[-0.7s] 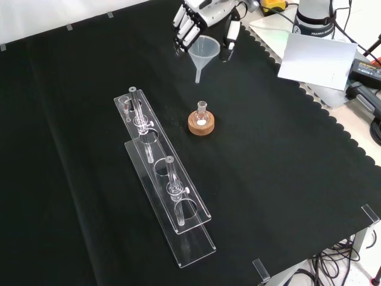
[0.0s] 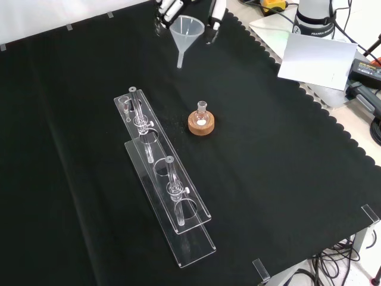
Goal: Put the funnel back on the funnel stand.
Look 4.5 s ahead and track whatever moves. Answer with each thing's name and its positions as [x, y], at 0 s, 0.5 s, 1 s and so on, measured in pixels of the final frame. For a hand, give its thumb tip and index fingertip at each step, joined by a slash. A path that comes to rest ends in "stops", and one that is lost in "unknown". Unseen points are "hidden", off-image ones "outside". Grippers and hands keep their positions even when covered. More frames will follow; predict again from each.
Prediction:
translucent plastic funnel: [186, 36] [165, 39] [150, 46] [142, 57] [134, 68] [131, 74] [130, 80] [131, 84] [130, 92] [129, 96]
white five-fingered robot hand: [209, 42]/[159, 33] [190, 46]/[138, 37] [175, 52]/[122, 44] [167, 63]/[115, 57] [159, 74]/[107, 69] [155, 80]/[104, 77] [154, 86]/[104, 84] [156, 91]/[105, 89] [161, 90]/[106, 89] [167, 80]/[110, 77]

